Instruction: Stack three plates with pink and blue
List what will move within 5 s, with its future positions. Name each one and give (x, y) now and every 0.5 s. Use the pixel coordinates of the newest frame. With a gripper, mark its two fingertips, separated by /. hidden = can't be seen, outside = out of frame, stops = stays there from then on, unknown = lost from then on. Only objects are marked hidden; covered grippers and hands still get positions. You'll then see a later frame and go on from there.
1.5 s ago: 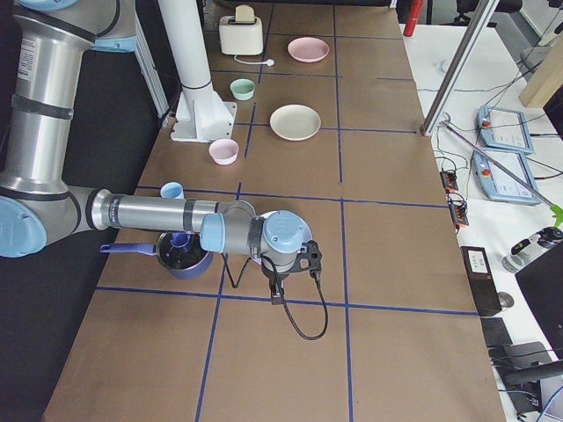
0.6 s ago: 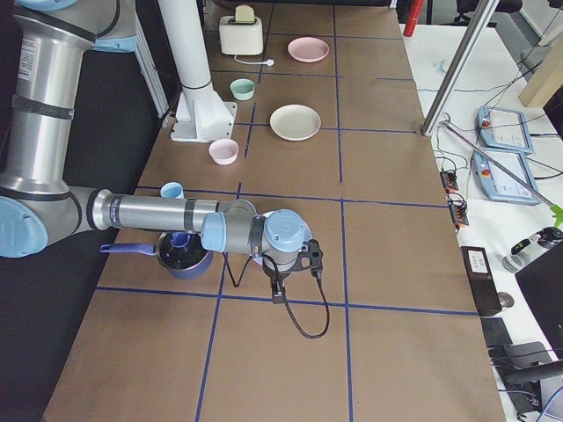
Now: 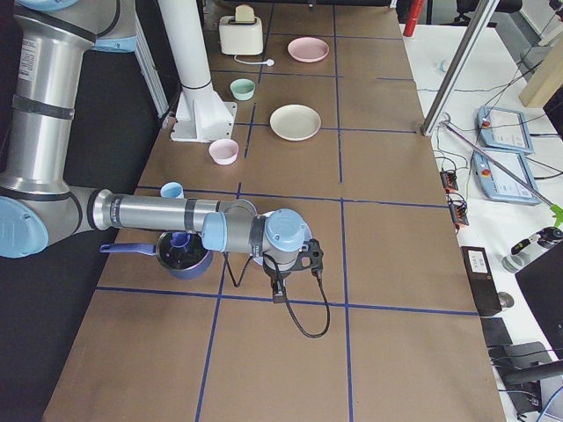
pink plate: (308, 49) (308, 49) (308, 49) (308, 49) (308, 49) (311, 58) (314, 69) (308, 86) (302, 103) (296, 120) (295, 122)
robot's left gripper: (314, 4)/(311, 11) (311, 29)/(311, 36) (310, 37)/(310, 41) (309, 40)/(309, 41) (307, 41)/(307, 42) (308, 44)/(308, 45) (311, 58)/(311, 58) (299, 88)/(300, 88) (289, 102)/(290, 102) (293, 94)/(295, 98) (308, 52)/(304, 60)

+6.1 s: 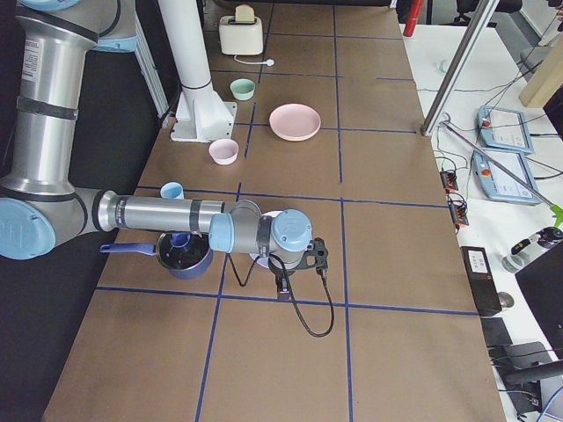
light blue plate: (279, 239) (279, 239) (279, 236) (281, 228) (282, 219) (285, 195) (291, 158) (296, 122) stops
robot's right gripper: (279, 261)/(281, 291) (284, 257)/(282, 285) (285, 254)/(282, 280) (282, 259)/(281, 272) (278, 254)/(278, 255) (292, 214)/(292, 216) (301, 163)/(301, 164) (294, 134)/(294, 135) (288, 131)/(288, 133) (295, 126)/(292, 140) (314, 147)/(313, 166)

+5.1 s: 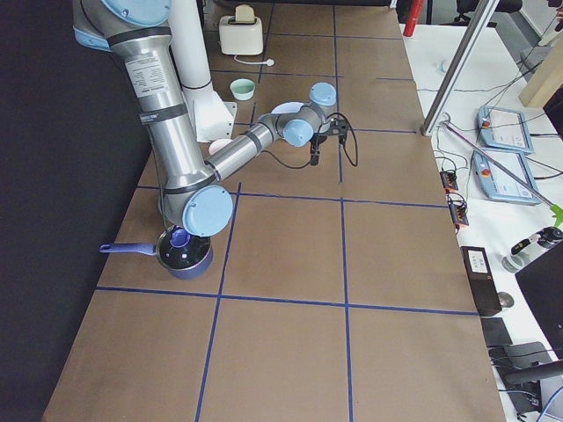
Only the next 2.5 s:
robot's right gripper: (318, 161)/(319, 180) (309, 231)/(317, 256) (277, 273)/(284, 304) (266, 280)/(271, 312) stops

